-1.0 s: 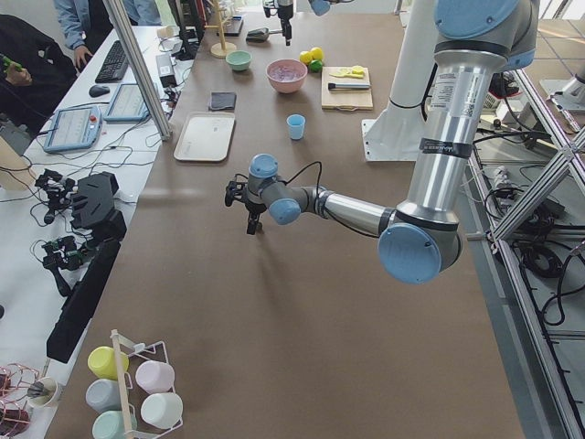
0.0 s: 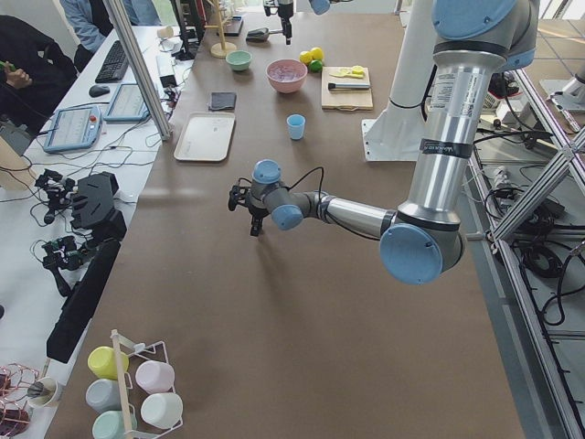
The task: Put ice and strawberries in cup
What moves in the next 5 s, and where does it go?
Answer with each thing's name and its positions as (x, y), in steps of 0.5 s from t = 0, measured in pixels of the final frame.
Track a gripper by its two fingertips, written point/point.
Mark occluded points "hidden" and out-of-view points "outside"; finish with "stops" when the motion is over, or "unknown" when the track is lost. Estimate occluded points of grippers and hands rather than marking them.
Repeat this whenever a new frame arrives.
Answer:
small red strawberry: (260, 228) (260, 228) (263, 215) (278, 182) (294, 145) (304, 123) hidden hidden hidden hidden hidden
robot's left gripper: (255, 236)/(259, 221) (258, 233)/(260, 222) (263, 220)/(264, 212) (277, 181)/(277, 174) (297, 137)/(296, 130) (307, 124)/(306, 117) (308, 121)/(307, 114) (303, 119)/(302, 113) (298, 122)/(297, 107) (287, 129)/(287, 112) (267, 155)/(272, 137)
robot's right gripper: (289, 51)/(286, 42) (289, 50)/(286, 42) (288, 48)/(285, 40) (289, 46)/(286, 38) (290, 43)/(288, 35) (291, 40)/(289, 32) (291, 40)/(289, 32) (291, 40)/(289, 32) (292, 40)/(290, 32) (293, 36)/(290, 28) (294, 25)/(291, 17)

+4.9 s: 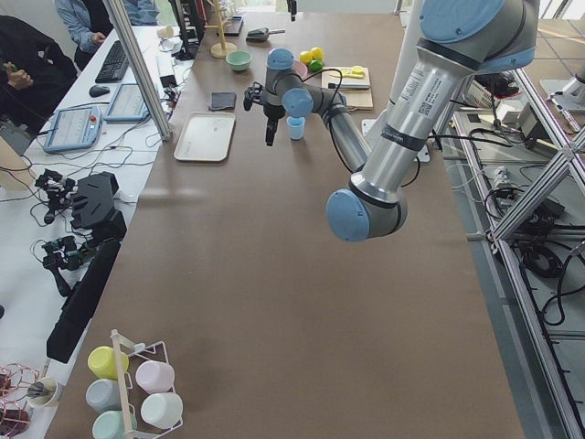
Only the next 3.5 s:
robot's left gripper: (271, 147)/(275, 130) (258, 192)/(267, 173) (268, 245)/(276, 220) (277, 299)/(285, 270) (280, 322)/(287, 289) stops
robot's right gripper: (294, 28)/(291, 20) (296, 20)/(292, 12) (299, 17)/(295, 9) stops

